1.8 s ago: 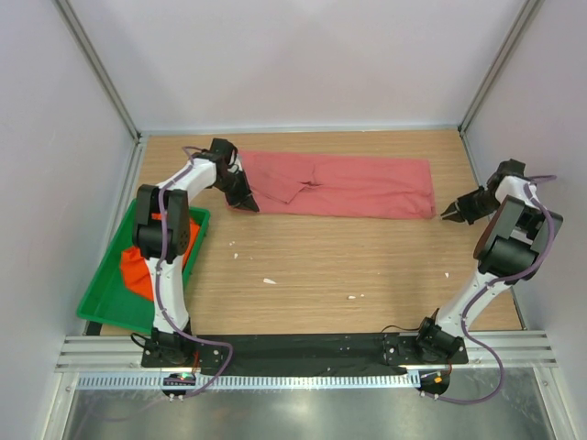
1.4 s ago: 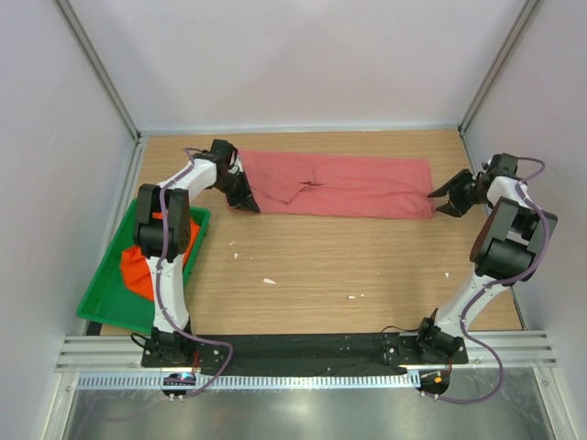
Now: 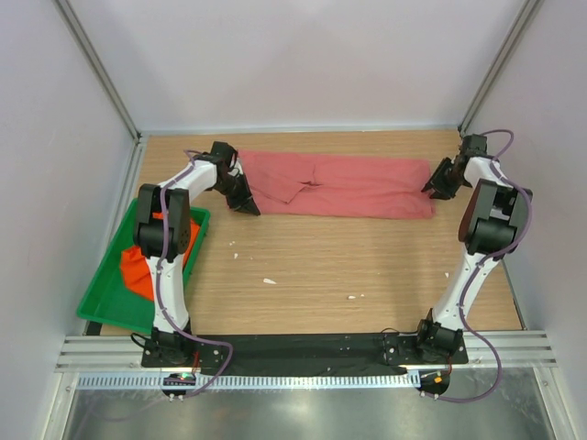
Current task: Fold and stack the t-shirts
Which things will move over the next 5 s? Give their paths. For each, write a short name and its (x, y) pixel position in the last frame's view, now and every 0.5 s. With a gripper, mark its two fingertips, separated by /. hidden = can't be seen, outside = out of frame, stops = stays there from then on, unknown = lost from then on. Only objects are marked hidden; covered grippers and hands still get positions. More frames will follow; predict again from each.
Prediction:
robot's left gripper: (259, 213)/(259, 213) (259, 213)/(259, 213) (259, 213)/(259, 213) (258, 216)/(259, 216) (258, 216)/(259, 216) (260, 200)/(260, 200) (257, 203)/(258, 203) (255, 205)/(255, 205) (252, 192)/(252, 192) (244, 207)/(244, 207) (238, 186)/(241, 185)
robot's right gripper: (423, 191)/(431, 196) (426, 189)/(426, 189) (426, 183)/(426, 183) (426, 183)/(426, 183) (433, 186)/(436, 188) (428, 194)/(428, 194) (429, 212)/(429, 212) (434, 216)/(434, 216) (429, 218)/(429, 218) (430, 220)/(431, 221) (423, 211)/(424, 212)

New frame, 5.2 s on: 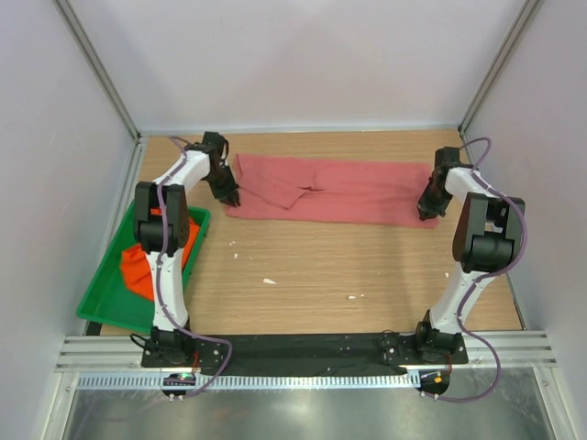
pink t-shirt: (332, 191) (331, 191) (331, 192) (333, 189) (330, 199) (324, 220) (324, 225) (319, 225) (310, 225) stops
robot's left gripper: (237, 206)/(239, 205) (232, 205)/(238, 202) (261, 190)/(277, 181) (268, 197)/(283, 188) (271, 182)/(287, 176) (265, 172)/(284, 170) (276, 167)/(296, 160) (293, 174)/(308, 165) (299, 175)/(315, 169) (266, 155)/(286, 149) (253, 300)/(270, 292)
robot's right gripper: (423, 218)/(423, 218) (423, 224)/(427, 226) (387, 190)/(401, 193) (365, 202)/(378, 203) (348, 237)/(362, 237) (297, 236)/(312, 234) (338, 238)/(353, 234) (329, 264)/(344, 259) (293, 270)/(308, 266) (357, 239)/(386, 243) (360, 281)/(374, 286)

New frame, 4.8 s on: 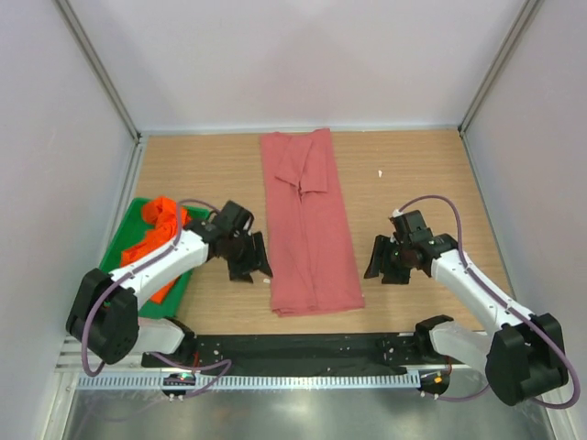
pink t-shirt: (310, 225) (310, 225) (310, 225) (310, 225) (310, 225) (310, 223) (306, 206) (305, 193) stops
robot's left gripper: (254, 280)/(271, 274) (260, 307)/(277, 297) (265, 314)/(280, 304) (276, 313)/(286, 306) (279, 312)/(283, 309) (282, 302)/(282, 302) (280, 255)/(280, 255) (276, 214)/(276, 214) (276, 206)/(276, 206) (271, 206)/(275, 202) (272, 199)/(274, 197)
robot's right gripper: (365, 276)/(381, 281) (359, 294)/(372, 300) (358, 292)/(370, 298) (355, 295)/(368, 301) (353, 299)/(363, 302) (359, 300)/(359, 300) (347, 242)/(347, 242) (342, 201)/(342, 201) (341, 196)/(341, 196) (339, 193)/(345, 196) (333, 196)/(342, 201)

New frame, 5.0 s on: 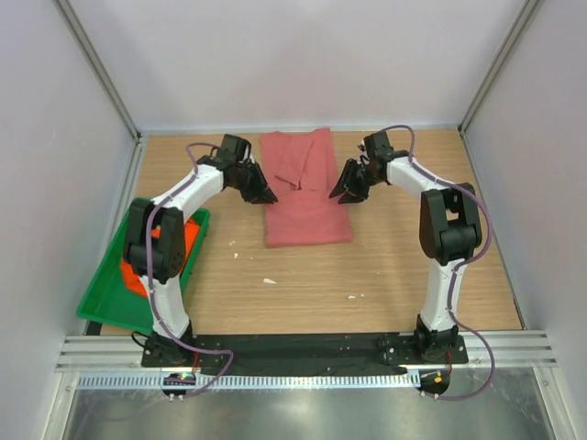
pink t-shirt: (304, 190) (304, 190) (305, 188) (305, 188) (304, 191) (302, 197) (302, 198) (301, 198) (301, 199) (301, 200) (304, 202)
robot's left gripper: (275, 201)/(277, 200) (279, 208)/(280, 207) (272, 205)/(276, 202) (291, 230)/(293, 228) (286, 244)/(287, 243) (278, 250)/(283, 247) (273, 259)/(276, 257) (268, 267)/(270, 266) (276, 246)/(278, 244) (271, 263)/(273, 261) (257, 264)/(268, 258)
robot's right gripper: (331, 197)/(339, 202) (325, 198)/(330, 201) (336, 189)/(341, 192) (302, 222)/(309, 225) (319, 236)/(325, 239) (349, 238)/(354, 242) (327, 232)/(331, 234) (341, 250)/(345, 252) (341, 235)/(345, 238) (343, 247)/(347, 249) (349, 249)/(362, 255)

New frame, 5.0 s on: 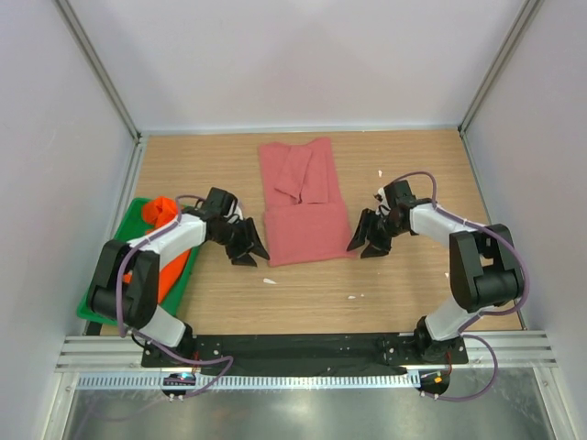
pink t-shirt: (305, 203) (305, 203) (305, 203) (305, 203) (305, 203) (305, 202) (304, 199) (304, 194) (305, 190) stops
robot's left gripper: (257, 264)/(268, 257) (259, 224)/(270, 217) (263, 216)/(270, 211) (267, 212)/(273, 208) (268, 213)/(273, 209) (271, 207)/(271, 207) (272, 191)/(272, 191) (268, 192)/(268, 192) (265, 191)/(268, 189) (253, 184)/(266, 178) (258, 255)/(273, 243)
robot's right gripper: (349, 249)/(361, 255) (343, 214)/(356, 218) (342, 199)/(352, 202) (340, 202)/(348, 204) (338, 203)/(344, 205) (341, 201)/(341, 201) (341, 191)/(341, 191) (338, 186)/(338, 186) (342, 187)/(342, 187) (349, 188)/(361, 191) (349, 234)/(362, 242)

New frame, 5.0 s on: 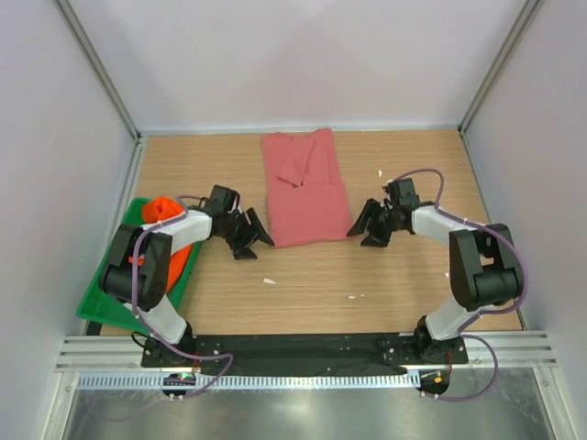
pink t-shirt: (305, 190) (305, 190) (305, 190) (305, 190) (305, 190) (305, 190) (304, 193) (303, 218) (296, 246) (295, 252) (295, 244)
robot's left gripper: (258, 255)/(273, 243) (268, 254)/(275, 235) (269, 251)/(271, 234) (271, 246)/(272, 233) (271, 249)/(272, 233) (275, 243)/(275, 237) (273, 240)/(273, 240) (265, 264)/(265, 264) (249, 290)/(249, 290) (243, 290)/(243, 290) (247, 255)/(247, 255)
robot's right gripper: (349, 234)/(362, 242) (353, 231)/(361, 244) (356, 230)/(360, 244) (350, 227)/(354, 242) (348, 225)/(351, 239) (346, 228)/(347, 236) (345, 236)/(345, 236) (344, 259)/(344, 260) (346, 290)/(347, 290) (348, 288)/(348, 289) (344, 249)/(344, 249)

